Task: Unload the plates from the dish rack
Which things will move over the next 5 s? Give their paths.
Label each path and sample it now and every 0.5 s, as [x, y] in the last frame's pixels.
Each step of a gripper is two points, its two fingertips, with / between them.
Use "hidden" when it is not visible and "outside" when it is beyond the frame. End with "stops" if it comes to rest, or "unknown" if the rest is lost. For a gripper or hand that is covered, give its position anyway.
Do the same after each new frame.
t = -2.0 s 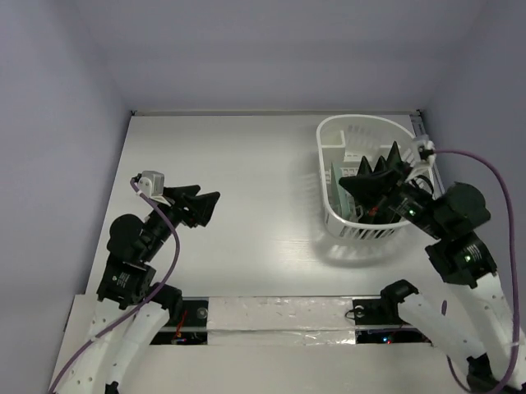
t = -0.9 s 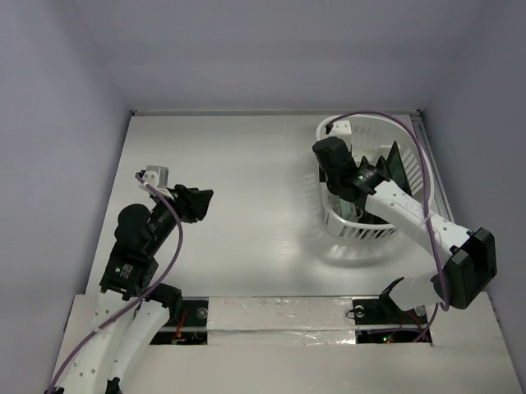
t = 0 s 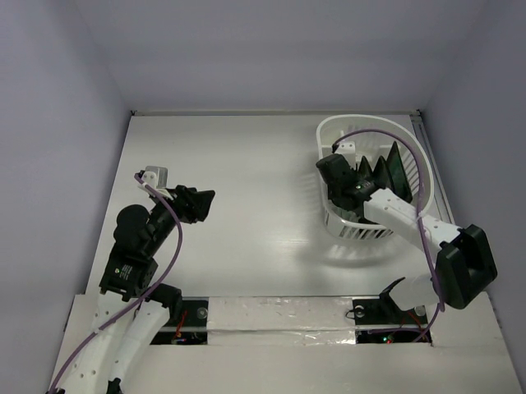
pale green rectangular plate: [339, 190] [342, 190] [344, 190] [344, 184] [333, 168] [279, 152] [207, 197] [190, 195] stops
teal square plate with brown rim: [399, 181] [399, 181] [402, 181] [392, 181] stops
left gripper: [196, 188]/[215, 192] [196, 188]/[215, 192] [196, 189]/[215, 192] [196, 189]/[215, 193] [195, 189]/[214, 193] [192, 188]/[211, 191] [183, 185]/[201, 186] [184, 185]/[203, 187] [186, 185]/[204, 188] [190, 185]/[202, 188] [193, 185]/[201, 187]
right gripper: [333, 190]/[349, 190] [339, 189]/[346, 189] [340, 186]/[346, 186] [339, 178]/[345, 178] [333, 160]/[339, 161] [297, 147]/[302, 154] [220, 187]/[224, 192] [205, 188]/[209, 193] [200, 184]/[205, 192] [246, 176]/[251, 190] [317, 170]/[323, 187]

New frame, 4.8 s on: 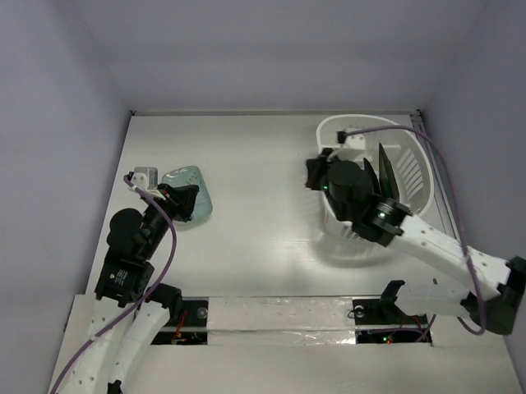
black floral square plate: hidden hidden [357, 190] [357, 190] [362, 189] [357, 180] [350, 151] [285, 174] [250, 190] [255, 199] [257, 206]
right gripper: [307, 163]/[307, 185] [332, 182]/[345, 189] [347, 191]/[364, 189] [352, 188]/[361, 187] [357, 184]/[363, 184] [354, 172]/[360, 172] [359, 149]/[364, 155] [301, 163]/[306, 170] [268, 176]/[272, 183] [271, 183]/[275, 191] [268, 188]/[275, 200]

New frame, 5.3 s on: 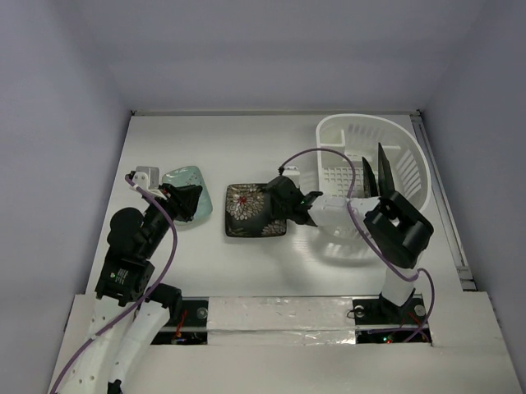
black floral square plate: [372, 190] [372, 190] [372, 190] [372, 190] [372, 190] [372, 189] [368, 182] [367, 161] [319, 170] [257, 193] [249, 197]
right gripper: [262, 190]/[273, 207] [265, 188]/[276, 204] [306, 186]/[315, 197] [341, 188]/[355, 191] [364, 188]/[377, 187] [367, 184]/[374, 184] [363, 176]/[370, 176] [363, 158]/[369, 158] [323, 169]/[329, 172] [271, 192]/[277, 198] [265, 198]/[270, 204]

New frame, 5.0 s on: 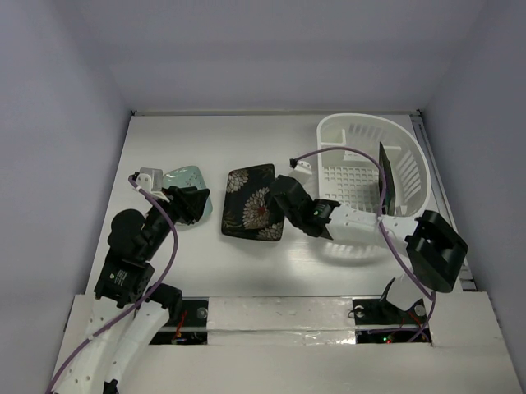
black floral square plate: [249, 197] [252, 204] [252, 212] stops
teal square plate with brown rim: [386, 182] [386, 182] [386, 182] [386, 182] [386, 182] [386, 182] [386, 181] [386, 173] [384, 161] [356, 148] [272, 185]
right gripper: [265, 198]/[270, 204] [265, 206]/[272, 213] [263, 210]/[273, 221] [276, 200]/[293, 213] [352, 176]/[383, 181] [376, 176]/[395, 174] [380, 173]/[389, 173] [381, 165]/[387, 166] [380, 156]/[386, 157] [360, 155]/[367, 160] [291, 191]/[297, 197]

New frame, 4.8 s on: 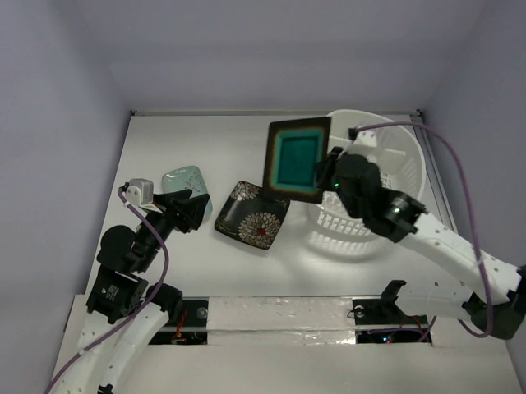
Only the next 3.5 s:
teal square plate with brown rim: [296, 160] [246, 213] [250, 208] stops
right gripper: [316, 167]/[321, 174] [264, 218]/[270, 223] [266, 215]/[273, 222] [260, 208]/[275, 223] [256, 214]/[273, 227] [264, 215]/[277, 226] [332, 188]/[342, 213] [378, 172]/[387, 208]

